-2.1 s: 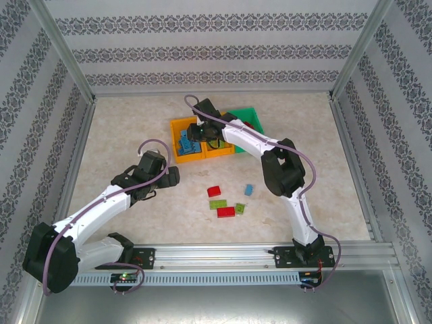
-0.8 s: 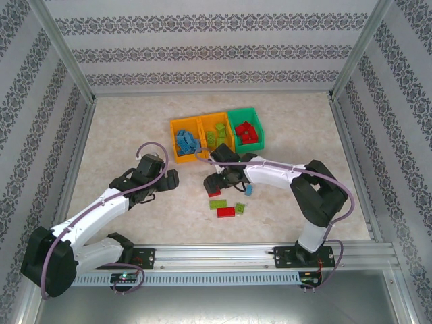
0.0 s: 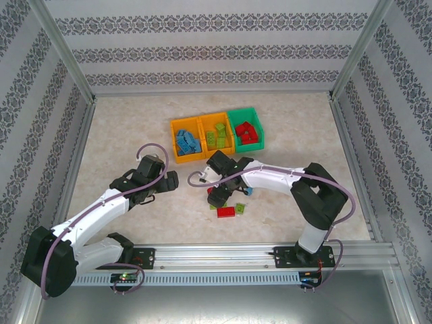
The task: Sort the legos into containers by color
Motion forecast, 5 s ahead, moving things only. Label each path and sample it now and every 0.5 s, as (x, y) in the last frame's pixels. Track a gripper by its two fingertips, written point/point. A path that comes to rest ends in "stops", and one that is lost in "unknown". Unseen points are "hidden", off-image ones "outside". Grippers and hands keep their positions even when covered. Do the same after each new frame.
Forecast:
short red lego brick: (214, 191) hidden hidden hidden hidden hidden hidden hidden hidden hidden (248, 135)
long green lego brick: (218, 204) (214, 200) (215, 194) (218, 195) (218, 198) (217, 200) (217, 200) (217, 200) (217, 200) hidden hidden
robot's left gripper: (149, 182)/(172, 179) (148, 185)/(172, 181) (148, 185)/(171, 181) (147, 186)/(171, 182) (147, 186)/(171, 182) (147, 187)/(170, 183) (147, 187)/(170, 183) (152, 187)/(175, 185) (179, 181)/(200, 191) (199, 185)/(217, 199) (203, 194)/(223, 205)
robot's right gripper: (214, 201)/(223, 186) (211, 197)/(219, 184) (213, 189)/(220, 180) (218, 190)/(229, 180) (215, 194)/(228, 183) (217, 190)/(229, 180) (219, 189)/(228, 181) (228, 165)/(234, 162) (245, 129)/(252, 130) (240, 131)/(254, 134) (238, 129)/(259, 133)

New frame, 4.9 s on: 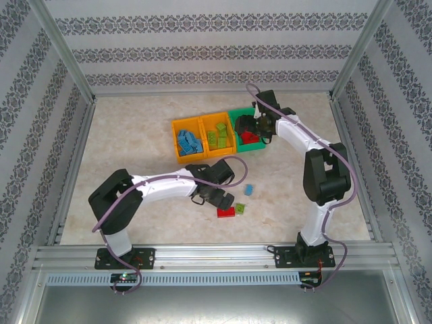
robot's left gripper: (205, 191)/(226, 203) (204, 196)/(226, 206) (206, 196)/(225, 203) (208, 196)/(221, 201) (210, 181)/(223, 186) (213, 151)/(225, 155) (208, 134)/(223, 139) (203, 135)/(224, 143) (190, 140)/(213, 147) (176, 154)/(199, 161) (163, 163)/(186, 169)
robot's right gripper: (239, 129)/(257, 132) (239, 131)/(260, 135) (245, 139)/(266, 143) (252, 141)/(273, 146) (254, 146)/(275, 151) (255, 154)/(277, 159) (255, 153)/(277, 158) (248, 176)/(269, 179) (242, 191)/(261, 194) (247, 188)/(253, 189) (225, 157)/(230, 157)

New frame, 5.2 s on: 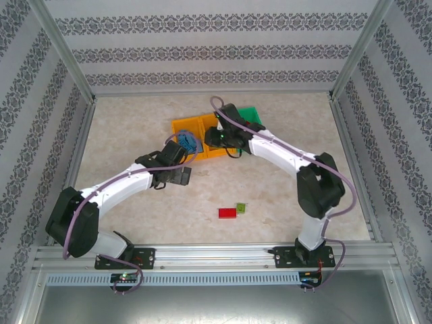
long red lego brick: (227, 213) (227, 213) (227, 213) (227, 213) (227, 213) (227, 212) (227, 211) (226, 199) (230, 176) (236, 153) hidden
robot's left gripper: (160, 169)/(183, 175) (157, 173)/(181, 178) (159, 175)/(182, 180) (187, 188)/(206, 201) (212, 202)/(221, 223) (225, 204)/(229, 220) (228, 207)/(230, 214) (224, 200)/(227, 207) (227, 178)/(231, 184) (241, 132)/(246, 135) (244, 123)/(250, 124)
robot's right gripper: (208, 140)/(212, 140) (192, 131)/(197, 132) (185, 127)/(200, 131) (206, 135)/(226, 137) (258, 141)/(279, 147) (274, 151)/(295, 161) (275, 153)/(295, 162) (273, 161)/(294, 170) (272, 165)/(292, 175) (267, 168)/(287, 177) (253, 179)/(274, 184)

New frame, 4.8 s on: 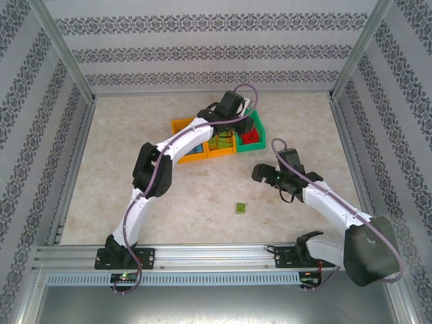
small square green lego brick: (241, 208) (241, 208) (241, 208) hidden hidden hidden hidden hidden (225, 134) stops
robot's left gripper: (243, 123)/(249, 125) (236, 120)/(254, 121) (228, 121)/(249, 119) (207, 126)/(229, 124) (177, 138)/(198, 132) (160, 153)/(183, 148) (151, 162)/(174, 158) (139, 166)/(163, 161) (114, 169)/(140, 165) (120, 159)/(144, 159) (127, 150)/(150, 151)
robot's right gripper: (257, 173)/(278, 180) (249, 186)/(271, 190) (235, 202)/(257, 204) (232, 208)/(246, 209) (235, 205)/(243, 205) (229, 143)/(235, 144) (213, 127)/(222, 129) (221, 131)/(242, 132) (283, 150)/(308, 152) (283, 146)/(306, 148) (281, 144)/(304, 146)

